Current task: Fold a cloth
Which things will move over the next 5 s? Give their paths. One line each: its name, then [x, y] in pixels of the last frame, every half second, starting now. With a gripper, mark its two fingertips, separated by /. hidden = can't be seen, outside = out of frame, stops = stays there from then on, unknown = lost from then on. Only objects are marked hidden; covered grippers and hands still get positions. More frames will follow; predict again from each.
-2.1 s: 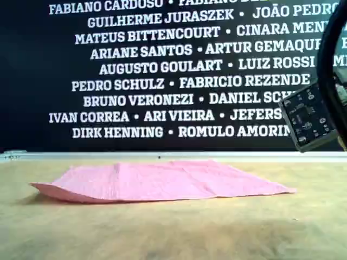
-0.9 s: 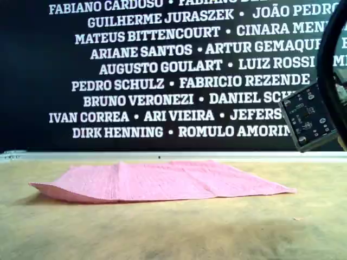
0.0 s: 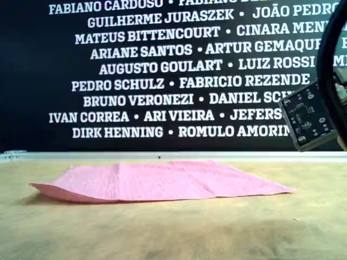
left gripper: outside outside outside outside outside [24, 191]/[39, 174] [43, 197]/[59, 180] [48, 199]/[63, 183] [50, 196]/[64, 182] [51, 196]/[61, 184] [51, 196]/[57, 186]
right gripper: outside [335, 152]/[337, 145] [345, 138]/[343, 130] [336, 132]/[330, 119] [326, 149]/[318, 129] [305, 195]/[296, 173] [293, 199]/[284, 178] [283, 196]/[275, 176] [271, 192]/[263, 174] [271, 192]/[266, 178] [270, 192]/[268, 182]

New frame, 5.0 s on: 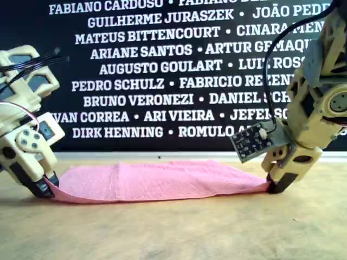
pink cloth: [158, 181] [161, 182] [159, 183] [152, 180] [155, 175] [155, 169] [158, 167] [159, 166] [158, 168] [152, 172] [152, 173]
left gripper: [51, 196]/[57, 186] [42, 197]/[48, 189] [23, 182]/[29, 171] [6, 178]/[11, 164] [16, 172]/[20, 159] [57, 153]/[57, 144] [78, 152]/[79, 146] [89, 151]/[90, 147] [85, 152]/[86, 143] [85, 155]/[89, 137] [85, 160]/[89, 139]
right gripper: [270, 192]/[268, 182] [267, 196]/[265, 183] [264, 195]/[262, 181] [264, 180]/[263, 166] [256, 153]/[256, 142] [246, 143]/[248, 137] [235, 145]/[236, 140] [229, 148]/[229, 142] [230, 151]/[228, 141] [233, 151]/[227, 135] [241, 148]/[235, 131]

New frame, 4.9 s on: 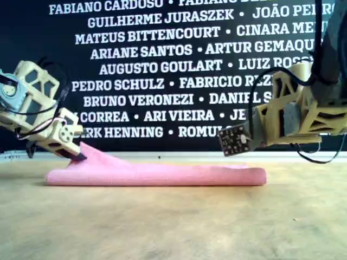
pink cloth: [152, 173] [151, 174] [150, 175] [144, 168] [144, 170] [149, 175] stops
left gripper: [85, 159]/[87, 138] [85, 164]/[95, 143] [85, 169]/[103, 148] [87, 131]/[103, 112] [77, 127]/[92, 99] [56, 125]/[74, 101] outside outside outside outside [19, 165]/[33, 135]
right gripper: [240, 150]/[234, 133] [244, 140]/[238, 123] [248, 131]/[241, 113] [249, 135]/[242, 116] [249, 133]/[242, 114] [260, 151]/[250, 127] [278, 88]/[272, 68] [327, 63]/[321, 43] [320, 71]/[313, 50] [289, 111]/[282, 86] [253, 161]/[247, 135]

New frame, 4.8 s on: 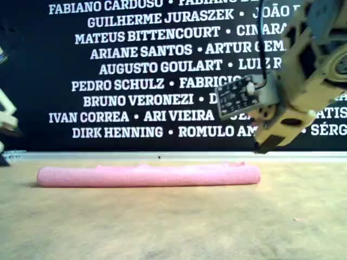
pink cloth: [149, 175] [149, 175] [149, 175] [150, 174] [151, 174] [151, 174] [149, 171] [147, 164] [143, 171] [137, 187] [136, 190]
left gripper: [9, 165]/[22, 136] [34, 164]/[50, 133] [45, 176]/[61, 148] [53, 182]/[69, 157] [57, 181]/[71, 157] [57, 181]/[68, 162] [52, 174]/[58, 162] [34, 166]/[40, 152] [18, 180]/[25, 163] [7, 195]/[18, 169] [0, 192]/[16, 157]
right gripper: [256, 152]/[249, 125] [249, 174]/[244, 150] [246, 179]/[242, 155] [244, 183]/[240, 159] [242, 182]/[239, 163] [240, 180]/[238, 169] [240, 175]/[239, 165] [242, 159]/[241, 149] [248, 159]/[248, 146] [258, 184]/[256, 167] [265, 183]/[261, 166]

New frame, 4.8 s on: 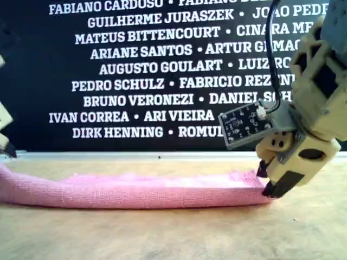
pink cloth: [136, 190] [136, 190] [136, 191] [136, 191] [136, 191] [136, 191] [135, 191] [134, 189] [124, 181] [96, 175] [79, 179]
right gripper: [264, 195]/[259, 175] [267, 165]/[264, 151] [271, 136]/[269, 126] [272, 132]/[271, 121] [267, 187]/[259, 160] [263, 203]/[257, 179] [263, 207]/[260, 185] [251, 192]/[250, 177] [190, 135]/[186, 127] [93, 127]/[88, 120] [37, 141]/[33, 133]

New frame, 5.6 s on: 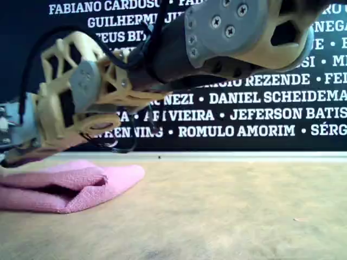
right gripper: [3, 165]/[0, 153] [70, 150]/[59, 126] [152, 112]/[144, 93] [233, 75]/[228, 61] [302, 47]/[300, 38] [324, 59]/[322, 49] outside outside outside outside outside

